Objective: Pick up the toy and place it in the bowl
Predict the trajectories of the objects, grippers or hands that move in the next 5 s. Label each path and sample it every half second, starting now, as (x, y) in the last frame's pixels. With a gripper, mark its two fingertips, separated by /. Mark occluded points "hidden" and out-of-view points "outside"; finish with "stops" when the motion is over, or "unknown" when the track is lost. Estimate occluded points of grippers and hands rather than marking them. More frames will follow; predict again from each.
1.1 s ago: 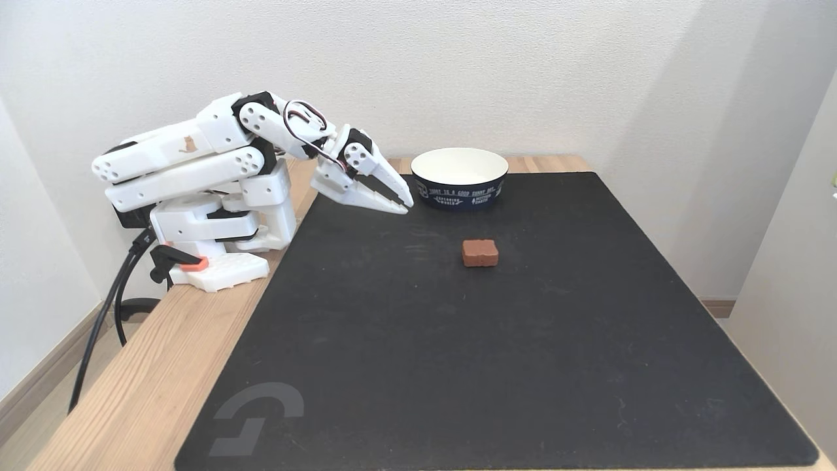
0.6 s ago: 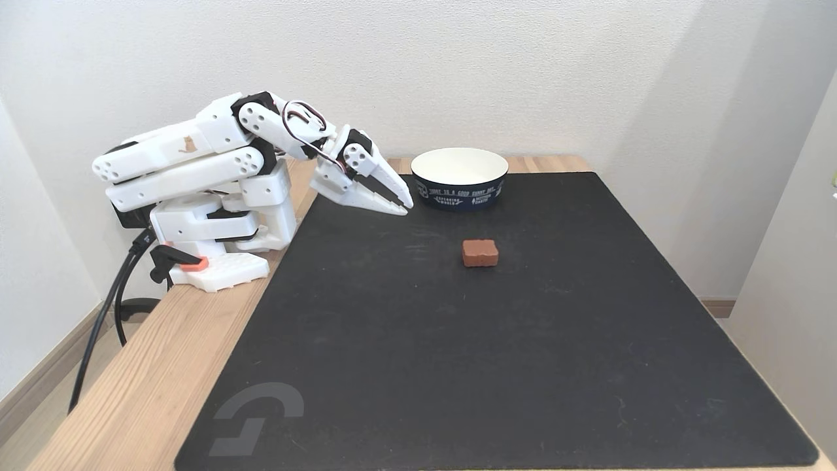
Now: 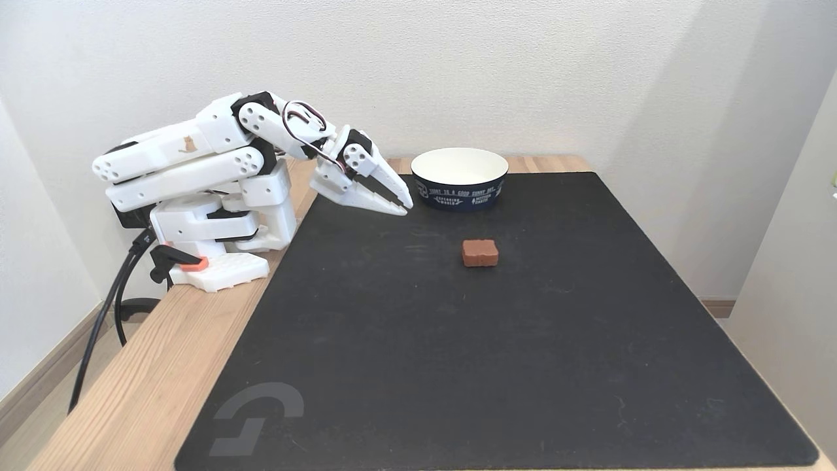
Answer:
brown toy block: (480, 253) (480, 253) (480, 253) (480, 253) (480, 253) (477, 235) (473, 205) (469, 175) (472, 174) (477, 184) (477, 184)
white robot gripper: (407, 213)/(412, 207) (406, 215)/(423, 191) (409, 213)/(452, 175) (422, 222)/(480, 203) (443, 250)/(502, 244) (452, 244)/(506, 240) (453, 216)/(496, 205) (455, 187)/(486, 171) (464, 153)/(487, 135) (463, 142)/(480, 126) (438, 171)/(452, 158)

